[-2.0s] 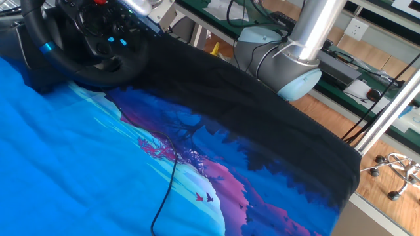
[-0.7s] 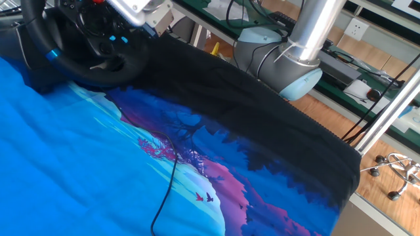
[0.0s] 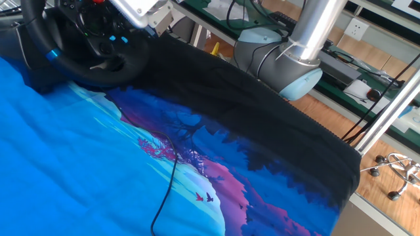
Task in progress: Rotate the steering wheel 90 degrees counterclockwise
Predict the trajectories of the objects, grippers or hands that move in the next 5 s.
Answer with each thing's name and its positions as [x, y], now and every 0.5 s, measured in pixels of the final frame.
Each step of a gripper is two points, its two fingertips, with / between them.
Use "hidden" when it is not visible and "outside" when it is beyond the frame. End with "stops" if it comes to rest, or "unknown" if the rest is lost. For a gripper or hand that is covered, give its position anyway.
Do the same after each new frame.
robot gripper: [117, 34]/[121, 36] [120, 28]/[124, 29] [121, 20]/[125, 22] [122, 14]/[126, 16] [123, 13]/[127, 15] [124, 14]/[128, 16] [124, 12]/[128, 14] [119, 9]/[123, 11] [114, 7]/[117, 9] [110, 6]/[114, 8] [107, 6]/[111, 8]

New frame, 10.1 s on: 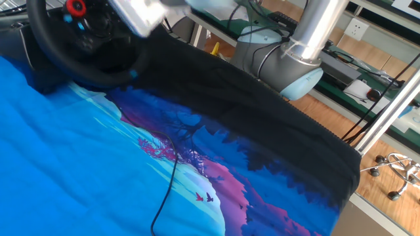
black steering wheel: [84, 32] [83, 31] [93, 29] stops
robot gripper: [104, 13]/[108, 15] [113, 29]/[117, 31] [125, 28]/[129, 30] [125, 26]/[129, 28] [124, 25]/[128, 27] [116, 22]/[120, 24] [120, 28]/[124, 29] [111, 32]/[115, 34] [100, 30]/[104, 32] [93, 28]/[97, 30] [97, 19]/[101, 20]

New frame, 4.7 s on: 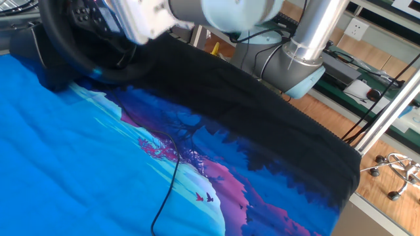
robot gripper: [92, 27]/[96, 29] [98, 16]/[102, 17] [98, 14]/[102, 16] [97, 14]/[101, 16] [94, 13]/[98, 15] [93, 17]/[97, 19] [92, 25]/[96, 27] [93, 29]/[97, 31] [98, 30]/[101, 32] [103, 26]/[107, 28] [107, 21]/[111, 23]

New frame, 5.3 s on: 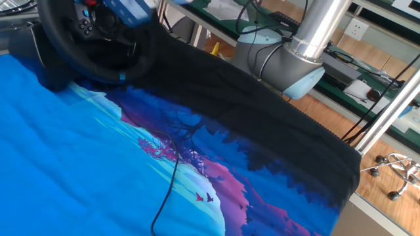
robot gripper: [107, 24]/[111, 26] [115, 45]/[119, 47] [141, 60]/[145, 62] [145, 65]/[149, 67] [142, 69]/[146, 71] [135, 69]/[138, 71] [133, 66]/[137, 68] [145, 50]/[149, 52] [144, 44]/[148, 46] [140, 43]/[144, 45] [137, 45]/[141, 47]

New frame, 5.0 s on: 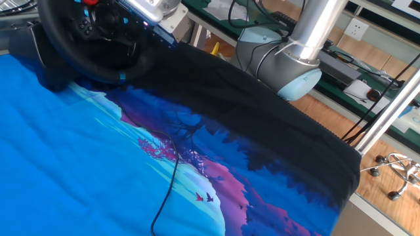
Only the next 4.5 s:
robot gripper: [137, 45]/[141, 47] [136, 46]/[140, 48] [136, 44]/[140, 46] [136, 42]/[140, 44] [136, 39]/[140, 41] [136, 37]/[140, 39] [135, 34]/[139, 36] [135, 31]/[139, 33] [146, 36]/[150, 38] [154, 53]/[159, 54]

